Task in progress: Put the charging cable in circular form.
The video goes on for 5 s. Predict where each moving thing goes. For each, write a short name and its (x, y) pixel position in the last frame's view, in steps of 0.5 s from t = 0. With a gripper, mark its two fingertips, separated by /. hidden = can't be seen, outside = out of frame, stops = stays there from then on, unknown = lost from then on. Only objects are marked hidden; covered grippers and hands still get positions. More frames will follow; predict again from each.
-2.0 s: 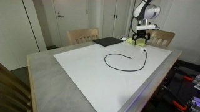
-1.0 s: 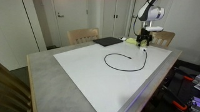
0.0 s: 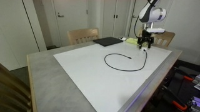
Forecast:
black charging cable with white adapter: (128, 60) (128, 60) (128, 60) (128, 60) (127, 60) (126, 60) (125, 60) (125, 61) (124, 61) (123, 60) (123, 60)
gripper: (148, 48)/(141, 49) (148, 49)/(139, 49) (147, 49)/(139, 49) (145, 50)/(140, 50) (142, 49)/(138, 49) (137, 49)/(133, 49) (133, 49)/(130, 50) (133, 49)/(129, 50) (128, 50)/(125, 51) (121, 49)/(121, 51) (121, 49)/(120, 51)

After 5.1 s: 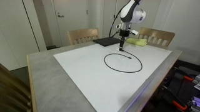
black charging cable with white adapter: (123, 60) (122, 60) (120, 60) (119, 60) (118, 60) (116, 59) (116, 59) (115, 59) (113, 59) stops
gripper: (121, 49)/(120, 51) (117, 49)/(118, 51) (111, 49)/(114, 51) (107, 50)/(111, 52) (106, 51)/(111, 52) (102, 50)/(107, 52) (101, 51)/(107, 52) (99, 53)/(105, 54) (97, 55)/(103, 55) (96, 56)/(102, 55) (97, 56)/(101, 55)

